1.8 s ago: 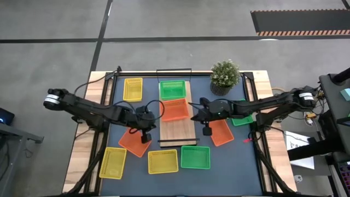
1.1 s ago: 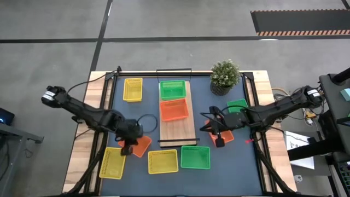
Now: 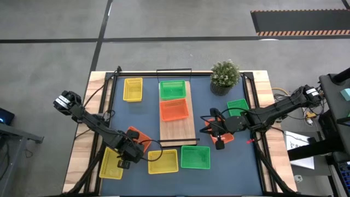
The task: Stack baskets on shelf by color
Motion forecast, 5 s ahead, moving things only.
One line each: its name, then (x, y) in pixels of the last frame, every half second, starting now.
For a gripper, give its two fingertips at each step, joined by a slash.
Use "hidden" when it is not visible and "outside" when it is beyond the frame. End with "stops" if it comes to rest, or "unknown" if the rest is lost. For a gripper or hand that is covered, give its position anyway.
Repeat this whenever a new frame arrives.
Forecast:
orange plastic basket: (135, 141) (136, 140) (135, 128) (148, 119) (161, 110) (171, 103) (172, 105) (173, 107) stops
robot's left gripper: (135, 151)/(133, 156) (133, 149)/(133, 151) (134, 139)/(134, 139) (149, 121)/(149, 121) (169, 117)/(169, 117) (174, 114)/(174, 114) (176, 113)/(176, 113) (176, 116)/(176, 116) (174, 115)/(174, 119) (155, 115)/(155, 119) (159, 110)/(159, 110)

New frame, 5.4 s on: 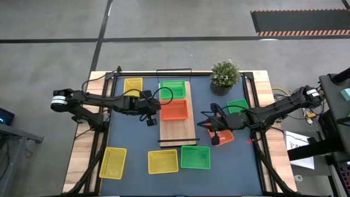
yellow plastic basket: (163, 161) (163, 161) (163, 161) (163, 161) (163, 161) (163, 161) (163, 161) (163, 161) (163, 161) (160, 164) (162, 169)
robot's left gripper: (158, 108)/(158, 108) (160, 116)/(160, 116) (159, 112)/(159, 112) (157, 110)/(157, 110) (157, 111)/(157, 111) (157, 115)/(157, 116) (157, 122)/(157, 123) (156, 125)/(156, 125) (156, 124)/(156, 124) (155, 123)/(155, 123) (154, 118)/(154, 118)
robot's right gripper: (197, 124)/(197, 124) (195, 100)/(195, 100) (205, 128)/(205, 128) (218, 157)/(218, 157) (204, 169)/(204, 165) (189, 173)/(188, 167) (176, 176)/(175, 171) (169, 174)/(168, 167) (168, 172)/(168, 168) (167, 174)/(167, 174) (171, 178)/(171, 178)

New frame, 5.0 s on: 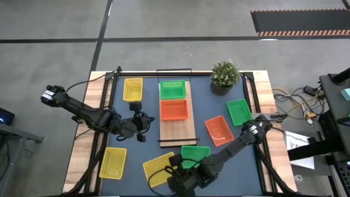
yellow plastic basket: (162, 169) (174, 147) (187, 125) (200, 119) (202, 123) stops
robot's right gripper: (171, 178)/(171, 178) (182, 159)/(182, 159) (196, 136)/(196, 136) (208, 127)/(208, 127) (208, 134)/(208, 134) (208, 135)/(208, 135) (209, 135)/(209, 135) (209, 133)/(209, 133) (209, 135)/(208, 133) (207, 137)/(206, 133) (203, 118)/(203, 115)

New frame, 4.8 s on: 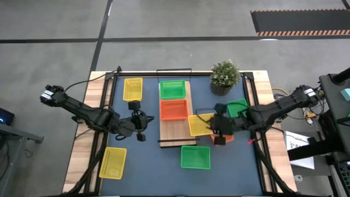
yellow plastic basket: (203, 125) (203, 125) (202, 129) (202, 129) (198, 129) (190, 129) (181, 130) (177, 130) (175, 130) stops
robot's left gripper: (154, 117)/(154, 117) (154, 117)/(154, 117) (154, 117)/(154, 117) (154, 117)/(154, 117) (154, 117)/(154, 117) (154, 123)/(154, 123) (152, 134)/(152, 134) (153, 134)/(153, 134) (155, 132)/(155, 133) (157, 129)/(157, 130) (156, 128)/(156, 128)
robot's right gripper: (205, 127)/(205, 123) (204, 109)/(204, 109) (196, 118)/(196, 118) (217, 116)/(217, 116) (211, 132)/(211, 132) (206, 128)/(206, 128) (196, 132)/(196, 132) (189, 132)/(189, 132) (191, 129)/(191, 129) stops

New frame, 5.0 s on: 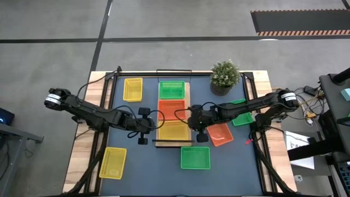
yellow plastic basket: (133, 89) (133, 89) (133, 89) (133, 89) (133, 89) (133, 87) (132, 82) (147, 92) (162, 113) (168, 120) (172, 122)
robot's left gripper: (156, 128)/(156, 128) (154, 128)/(154, 128) (148, 108)/(148, 108) (137, 100)/(137, 100) (137, 96)/(137, 101) (139, 98)/(139, 102) (135, 92)/(135, 92) (145, 103)/(145, 103) (151, 128)/(151, 128) (153, 125)/(153, 125) (159, 129)/(159, 129)
robot's right gripper: (189, 127)/(189, 127) (199, 122)/(199, 122) (202, 119)/(202, 119) stops

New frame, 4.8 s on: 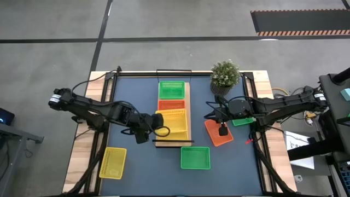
yellow plastic basket: (171, 121) (173, 123) (173, 126) (172, 129) stops
robot's right gripper: (204, 117)/(204, 117) (204, 119)/(204, 119) (204, 119)/(204, 119) (204, 119)/(204, 119) (204, 119)/(204, 119) (204, 119)/(204, 119) (201, 121)/(201, 121) (193, 123)/(193, 123) (186, 127)/(186, 127) (187, 127)/(187, 127) (188, 126)/(188, 126)

